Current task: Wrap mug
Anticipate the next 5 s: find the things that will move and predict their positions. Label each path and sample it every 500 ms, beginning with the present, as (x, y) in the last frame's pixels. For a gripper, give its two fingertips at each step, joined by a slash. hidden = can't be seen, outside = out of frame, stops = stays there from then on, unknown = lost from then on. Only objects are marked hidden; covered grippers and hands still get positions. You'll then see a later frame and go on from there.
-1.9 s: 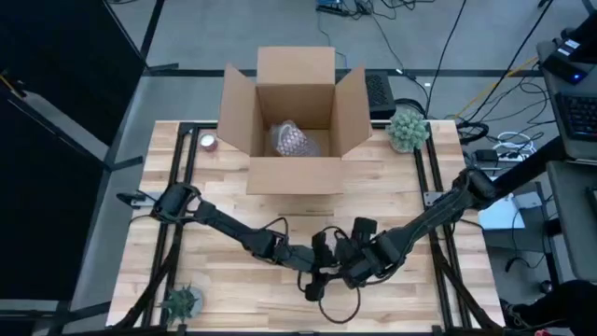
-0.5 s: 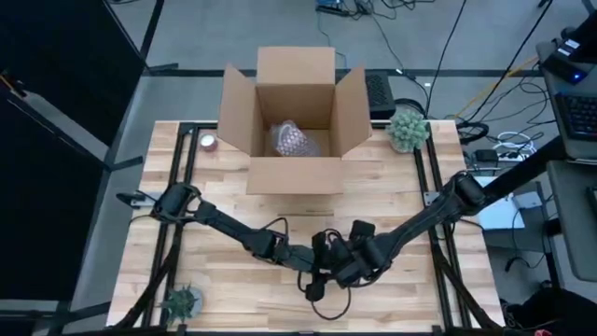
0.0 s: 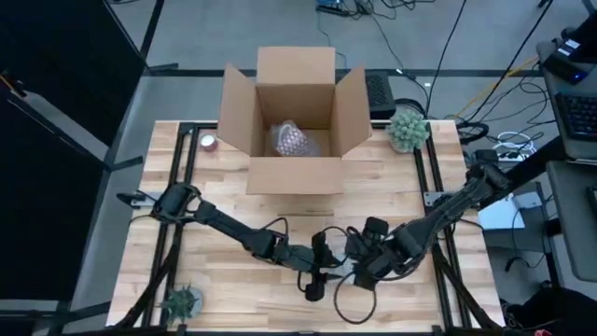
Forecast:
left gripper: (343, 277)/(342, 263) (343, 277)/(342, 263) (343, 277)/(342, 263) (344, 278)/(344, 265) (337, 283)/(339, 264) (331, 275)/(332, 256) (324, 272)/(326, 253) (322, 277)/(324, 257) (333, 283)/(334, 262) (339, 288)/(341, 268) (339, 288)/(341, 268)
right gripper: (349, 260)/(351, 255) (368, 274)/(368, 270) (364, 288)/(365, 284) (362, 289)/(363, 285) (362, 290)/(363, 285) (362, 290)/(363, 284) (361, 292)/(363, 283) (359, 295)/(362, 279) (357, 296)/(361, 275) (354, 294)/(358, 274) (349, 289)/(354, 269)

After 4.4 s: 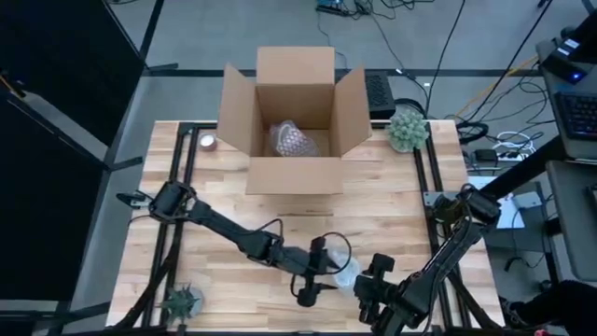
right gripper: (354, 295)/(359, 275) (350, 290)/(355, 270) (346, 286)/(350, 265) (341, 281)/(346, 259) (340, 279)/(345, 260) (339, 277)/(343, 260) (340, 275)/(344, 261) (349, 271)/(351, 264) (340, 269)/(341, 263) (331, 269)/(333, 263) (336, 263)/(338, 258)

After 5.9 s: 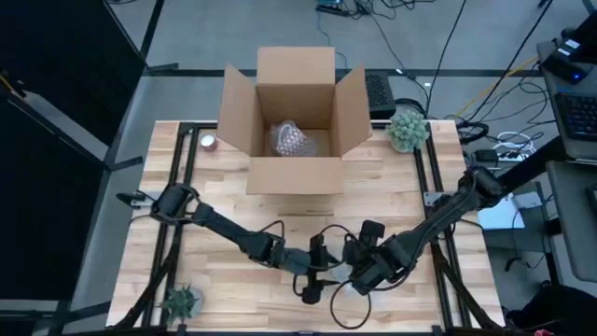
white mug: (344, 271) (344, 271) (344, 271) hidden hidden hidden (338, 282) (329, 256) (306, 149) (299, 141) (294, 141)
clear bubble wrap sheet: (347, 273) (347, 273) (345, 272) (342, 271) (340, 272) (336, 273) (332, 276) (321, 254) (300, 145) (296, 135) (293, 136)
left gripper: (341, 283)/(341, 263) (341, 283)/(341, 263) (341, 283)/(341, 263) (341, 283)/(341, 264) (335, 287)/(336, 267) (325, 291)/(326, 271) (311, 296)/(312, 275) (282, 293)/(284, 271) (270, 271)/(269, 247) (272, 266)/(271, 243) (273, 265)/(272, 242)
right gripper: (347, 267)/(349, 254) (346, 288)/(347, 267) (340, 287)/(341, 269) (336, 283)/(337, 273) (335, 284)/(336, 277) (336, 287)/(337, 281) (340, 289)/(339, 282) (341, 261)/(340, 254) (314, 164)/(314, 157) (299, 143)/(301, 137) (292, 136)/(295, 130)

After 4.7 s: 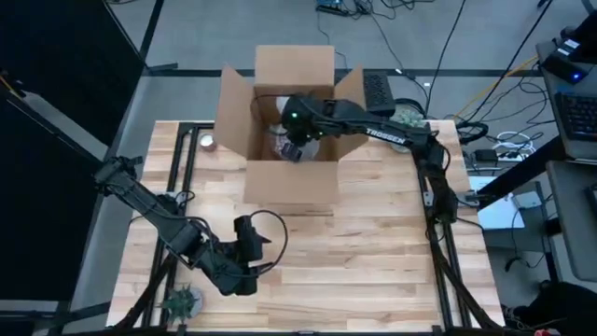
white mug: (296, 137) (293, 143) (297, 144) (301, 147) (304, 148) stops
clear bubble wrap sheet: (295, 132) (291, 139) (295, 141) (299, 143) (304, 143) (304, 146) stops
left gripper: (272, 264)/(271, 242) (273, 265)/(272, 243) (274, 267)/(273, 244) (274, 267)/(273, 245) (273, 265)/(272, 242) (257, 253)/(257, 237) (237, 238)/(237, 232) (230, 229)/(230, 227) (238, 222)/(238, 220) (245, 214)/(245, 212) (245, 210)/(245, 208)
right gripper: (293, 134)/(296, 129) (291, 136)/(295, 131) (295, 140)/(300, 132) (296, 141)/(304, 129) (307, 134)/(314, 119) (344, 149)/(348, 136) (373, 175)/(374, 168) (378, 193)/(378, 191) (374, 200)/(374, 199) stops

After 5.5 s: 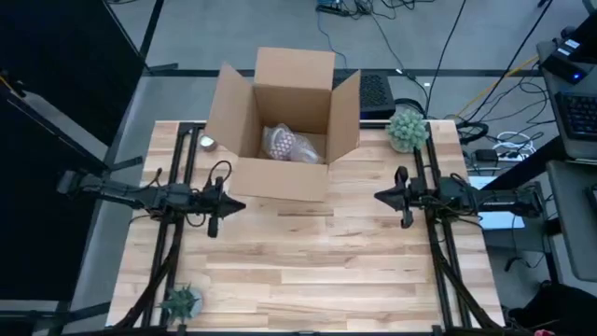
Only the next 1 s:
left gripper: (246, 206)/(246, 204) (242, 198)/(242, 197) (236, 198)/(236, 196)

